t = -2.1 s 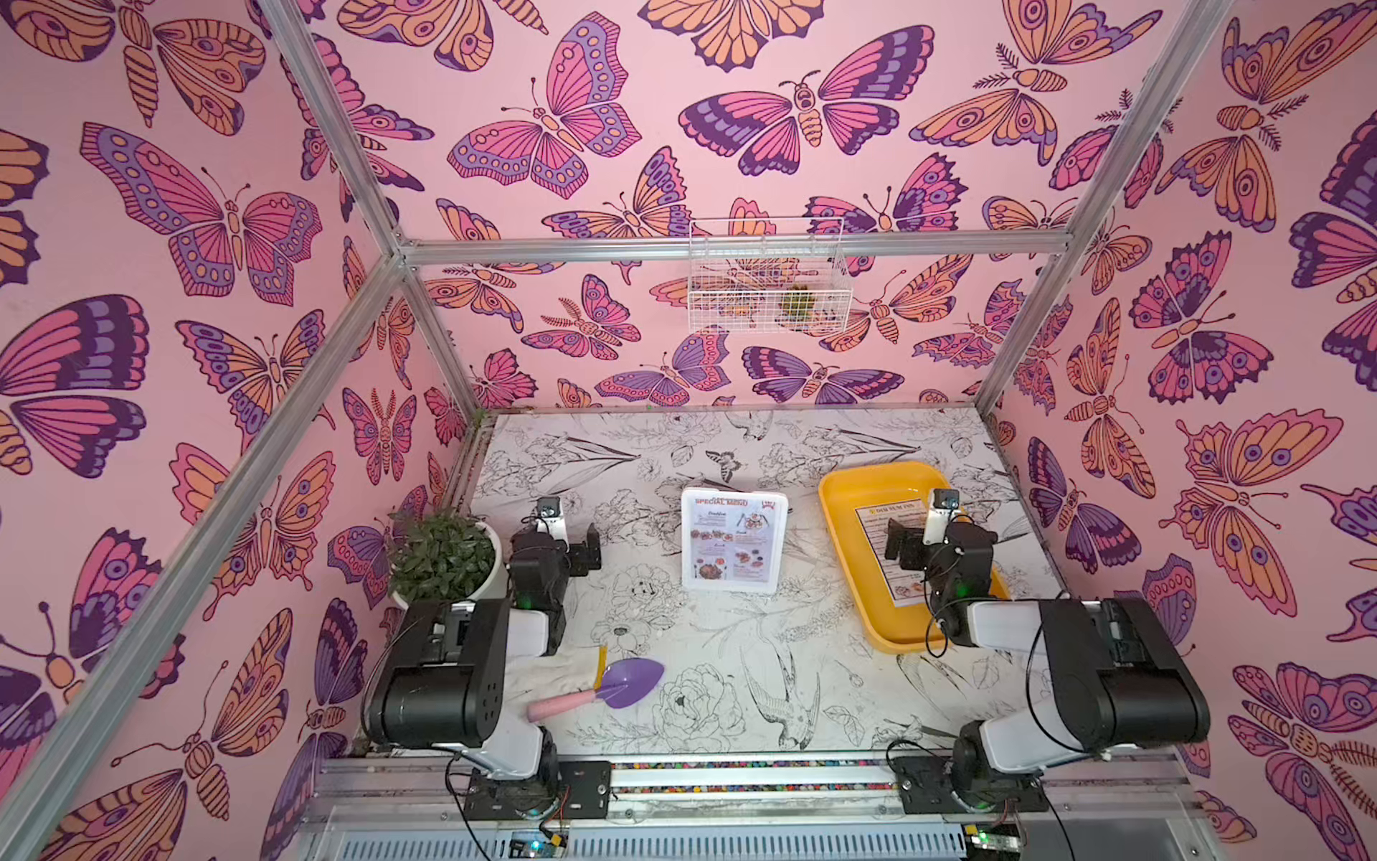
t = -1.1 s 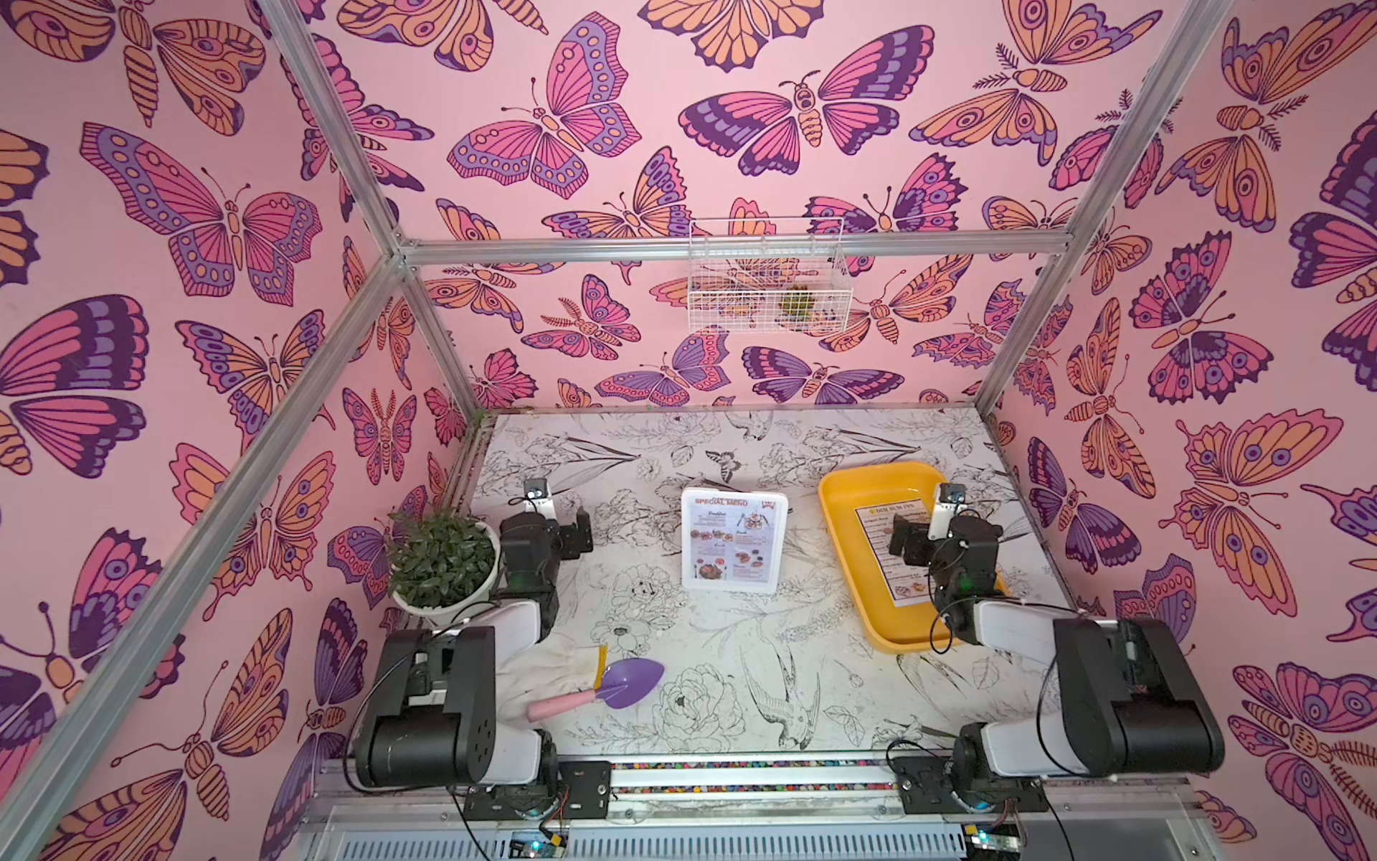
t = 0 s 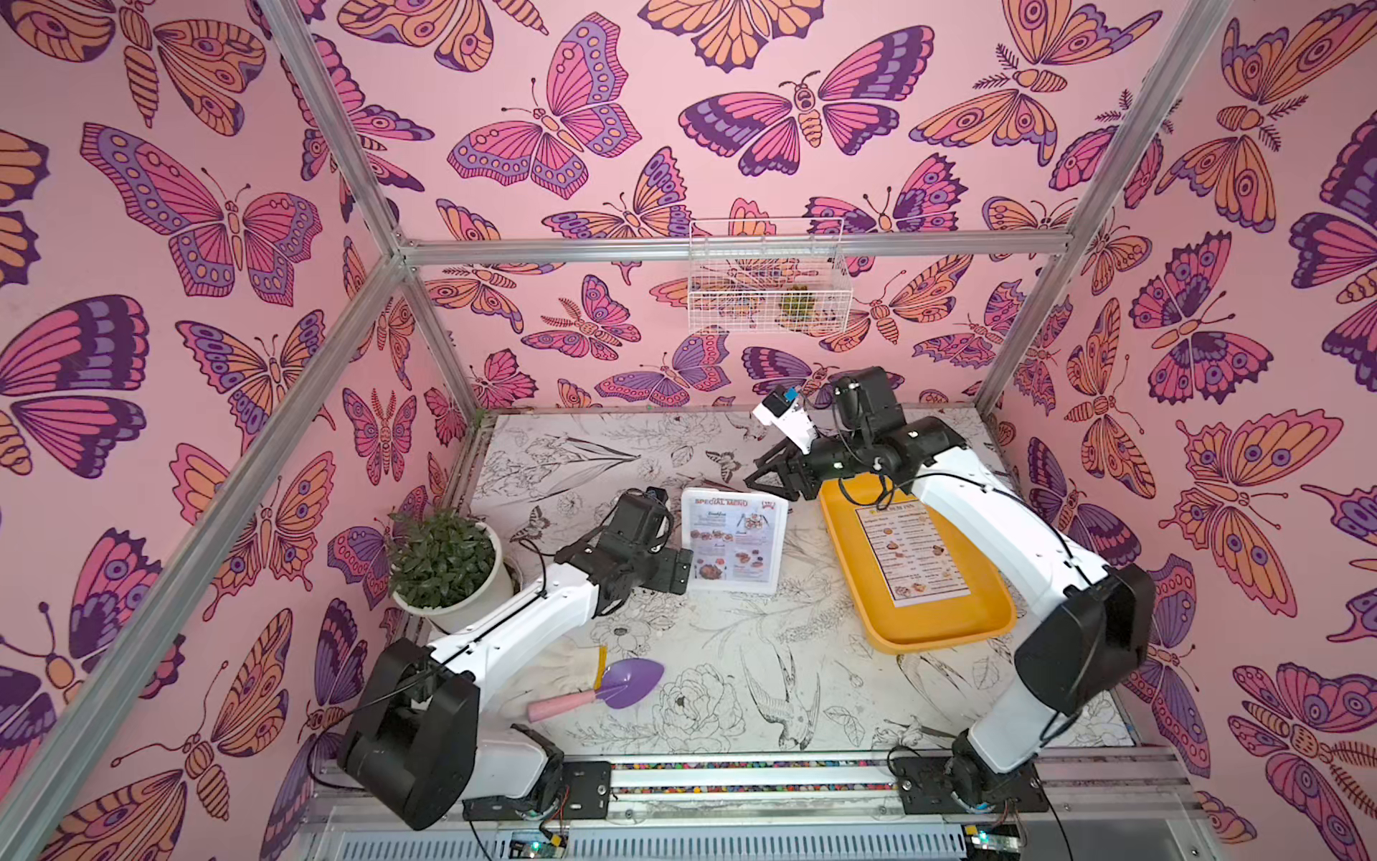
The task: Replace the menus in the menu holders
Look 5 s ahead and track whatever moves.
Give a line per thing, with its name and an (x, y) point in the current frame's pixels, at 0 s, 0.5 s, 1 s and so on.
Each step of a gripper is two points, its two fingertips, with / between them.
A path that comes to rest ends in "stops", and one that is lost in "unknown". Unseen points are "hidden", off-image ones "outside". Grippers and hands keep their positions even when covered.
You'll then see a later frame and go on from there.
robot's right gripper: (747, 481)/(756, 466) (746, 490)/(752, 481) stops

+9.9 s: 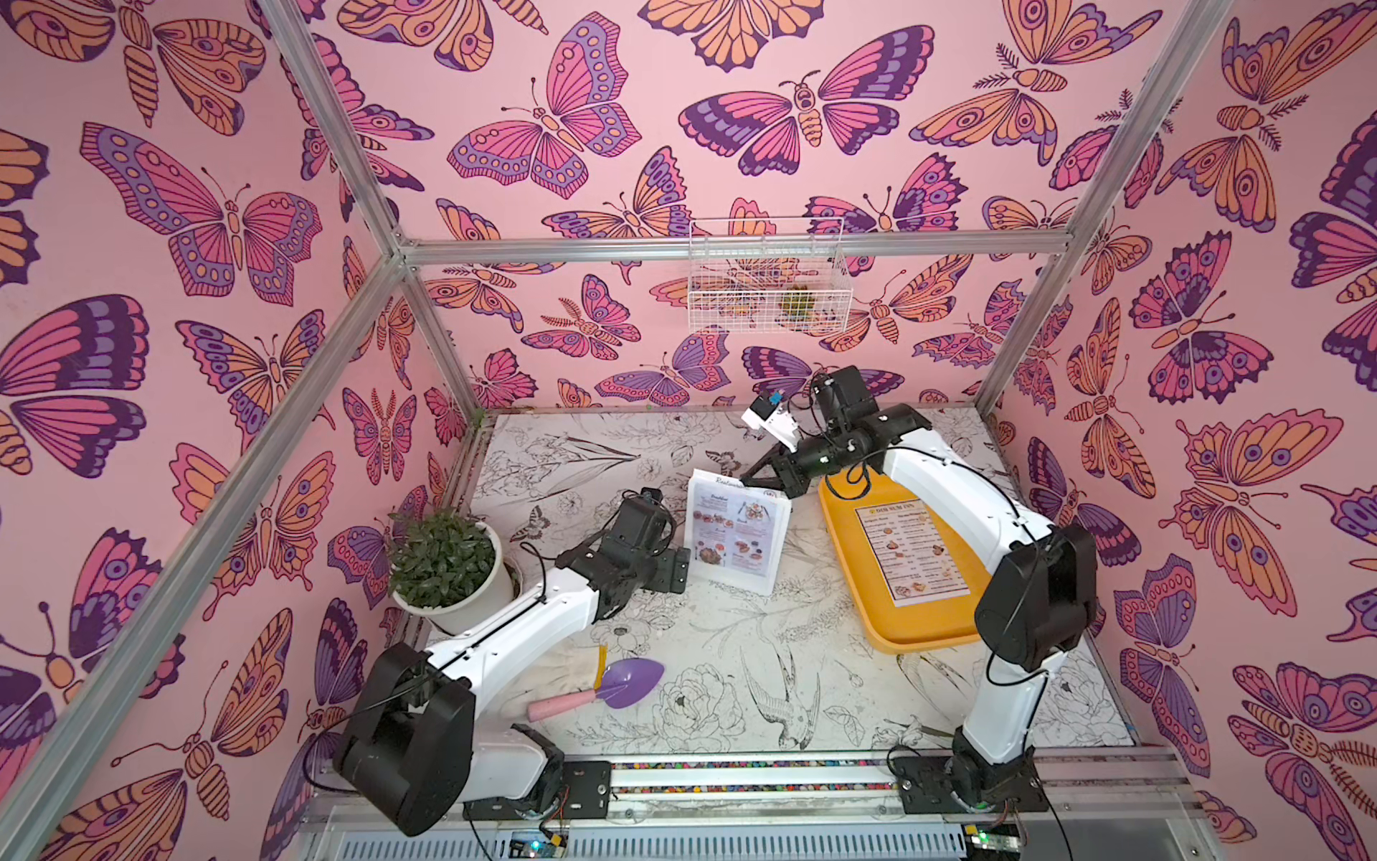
pink special menu sheet: (736, 527) (749, 441) (654, 491) (620, 566) (629, 578) stops
robot's left gripper: (629, 554)/(681, 563) (605, 539)/(660, 541) (503, 509)/(559, 488) (464, 529)/(520, 502) (493, 519)/(549, 497) (520, 521)/(577, 507) (617, 586)/(674, 596) (774, 605)/(825, 634) (826, 595)/(874, 622) (830, 574)/(875, 596) (832, 576)/(877, 598)
robot's right gripper: (743, 480)/(743, 480) (772, 399)/(772, 399) (659, 516)/(659, 515) (625, 533)/(625, 533) (626, 531)/(627, 529) (620, 504)/(633, 476) (799, 471)/(843, 453) (908, 530)/(962, 545) (898, 531)/(947, 547) (884, 534)/(931, 554) (895, 529)/(944, 543)

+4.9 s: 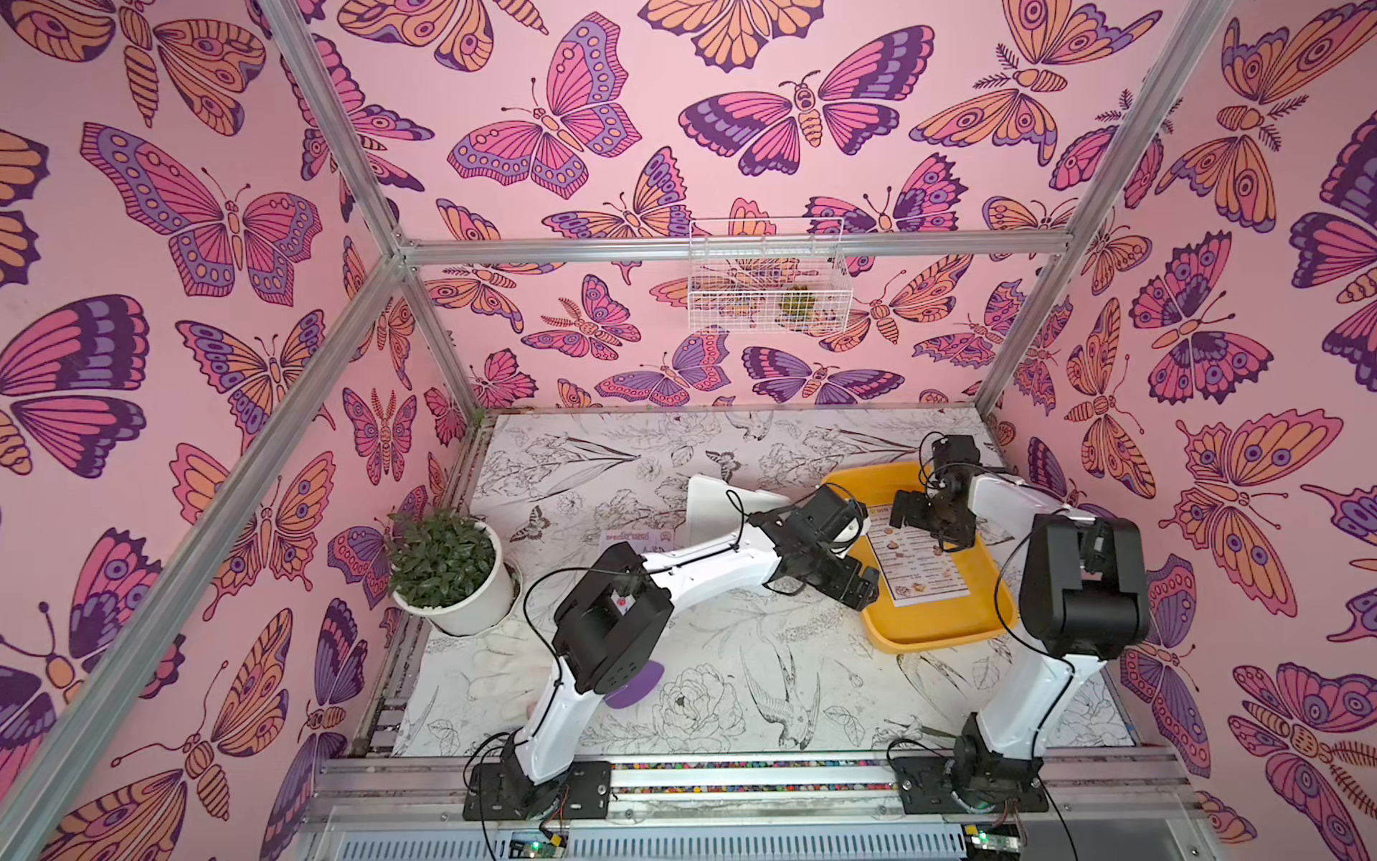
white menu sheet with rows of text: (914, 553) (917, 553) (917, 553) (922, 553) (923, 553) (923, 553) (923, 553) (923, 553) (921, 553) (934, 585) (931, 595)
robot's right gripper: (895, 522)/(944, 537) (889, 529)/(937, 547) (890, 532)/(935, 556) (910, 539)/(959, 559) (891, 530)/(933, 559) (897, 498)/(937, 513) (893, 507)/(931, 514) (902, 521)/(946, 532) (895, 495)/(936, 504) (906, 531)/(946, 535) (911, 560)/(952, 565)

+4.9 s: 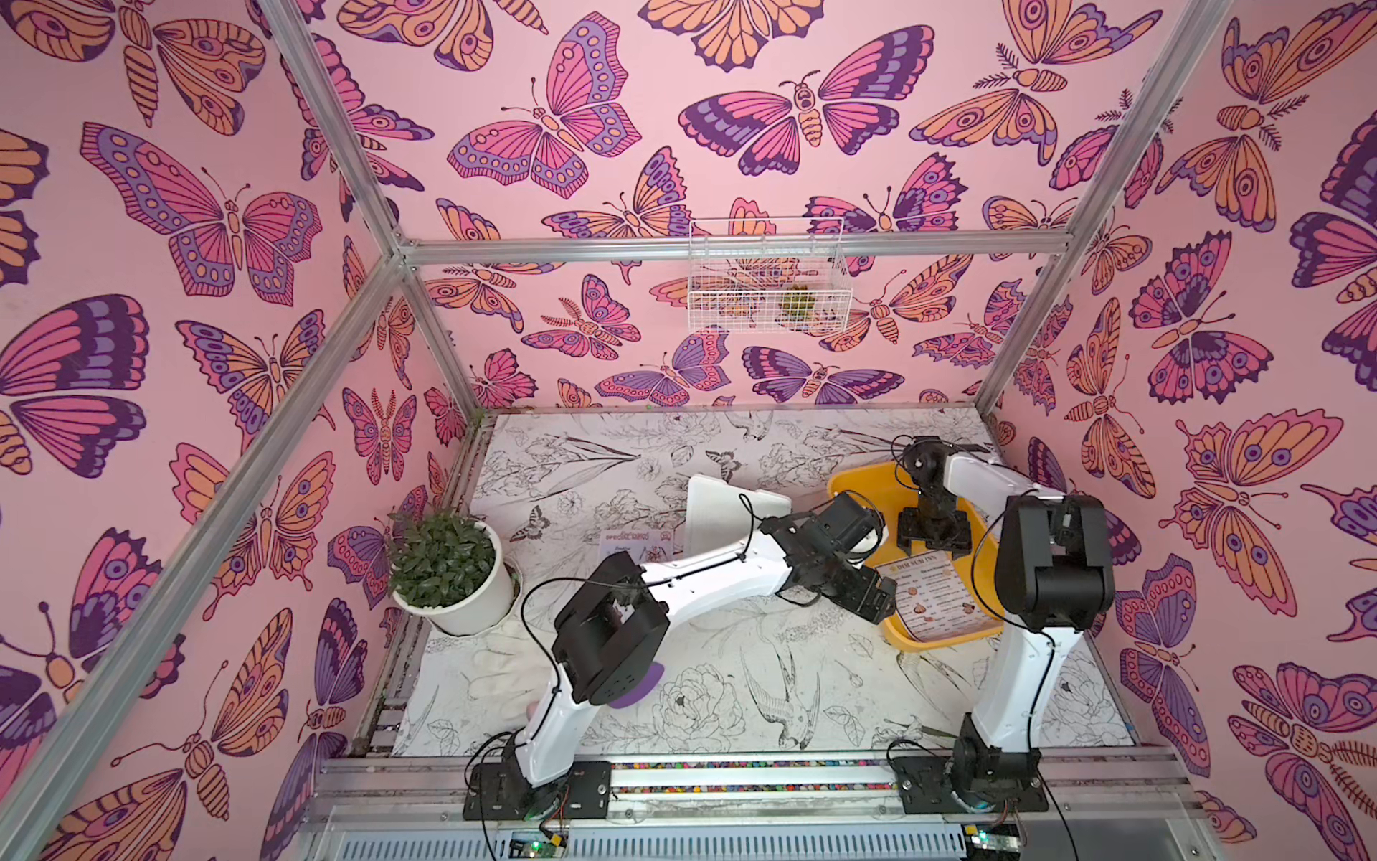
white menu sheet with rows of text: (929, 594) (936, 601) (939, 601) (943, 601) (944, 601) (944, 601) (944, 601) (944, 601) (947, 599) (952, 597) (919, 544)
robot's left gripper: (848, 590)/(895, 613) (878, 600)/(908, 643) (929, 624)/(944, 658) (941, 626)/(954, 654) (943, 634)/(951, 651) (944, 633)/(953, 650) (946, 631)/(955, 649) (946, 631)/(954, 644) (951, 634)/(952, 634) (944, 610)/(944, 610) (884, 505)/(884, 506)
robot's right gripper: (910, 554)/(951, 559) (914, 577)/(957, 584) (915, 579)/(957, 588) (916, 579)/(956, 589) (916, 579)/(956, 589) (917, 579)/(956, 589) (917, 579)/(956, 589) (917, 579)/(955, 589) (917, 577)/(954, 587) (928, 512)/(975, 535) (973, 494)/(1008, 534)

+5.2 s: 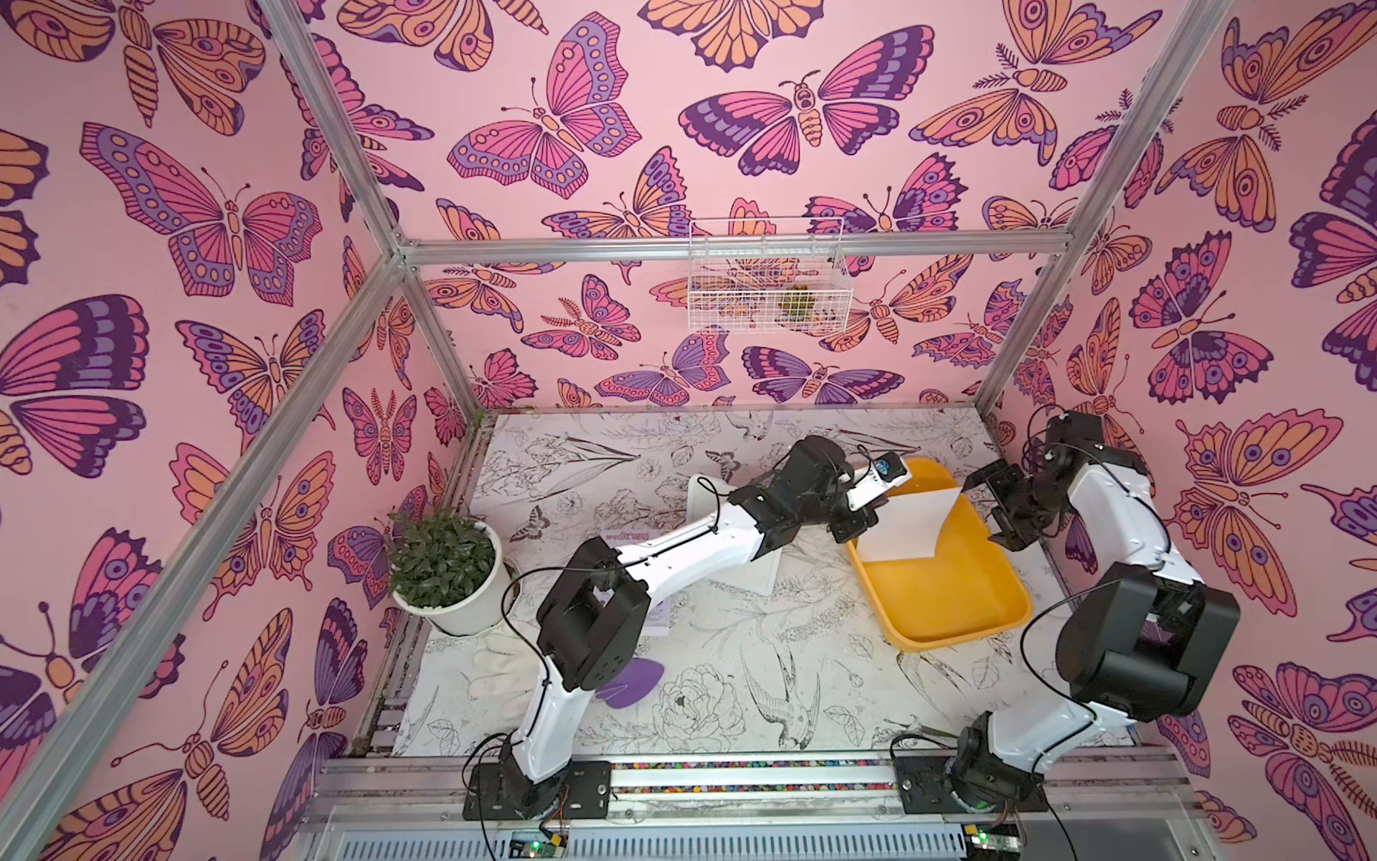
white menu sheet with rows of text: (906, 523) (908, 517) (901, 511) (895, 501) (893, 508) (893, 509) (893, 500) stops
robot's left gripper: (887, 501)/(887, 502) (886, 495)/(887, 495) (885, 487)/(885, 488) (885, 486)/(885, 487) (874, 479)/(874, 479) stops
robot's right gripper: (963, 491)/(988, 536) (944, 486)/(941, 533) (938, 482)/(932, 524) (931, 473)/(924, 510) (927, 480)/(922, 523) (943, 481)/(937, 527) (938, 464)/(928, 511) (926, 459)/(917, 493) stops

